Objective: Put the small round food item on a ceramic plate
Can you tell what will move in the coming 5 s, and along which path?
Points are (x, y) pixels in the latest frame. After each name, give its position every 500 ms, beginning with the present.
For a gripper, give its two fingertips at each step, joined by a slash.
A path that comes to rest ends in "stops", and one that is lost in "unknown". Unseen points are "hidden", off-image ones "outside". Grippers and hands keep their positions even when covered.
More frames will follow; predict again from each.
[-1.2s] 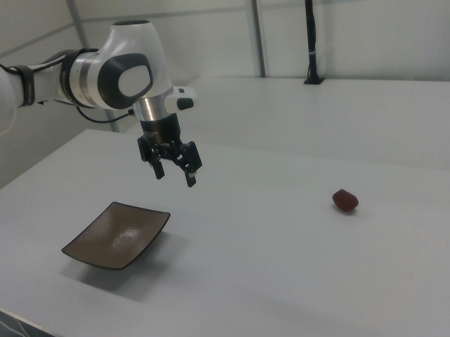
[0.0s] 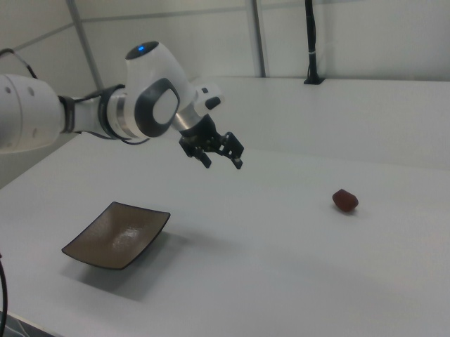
small round reddish-brown food item: (345, 201) (345, 201) (345, 201) (345, 200) (342, 197) (339, 193) (328, 189) (285, 184) (216, 182) (145, 191) (120, 231)
gripper: (239, 166)/(211, 166) (308, 177)/(278, 185) (339, 180)/(310, 192) (360, 182)/(332, 194) (358, 190)/(335, 201) (350, 198)/(346, 201) (337, 184)/(333, 185) (297, 180)/(293, 180) (225, 179)/(221, 178) (153, 188)/(146, 186) (148, 193)/(125, 187)

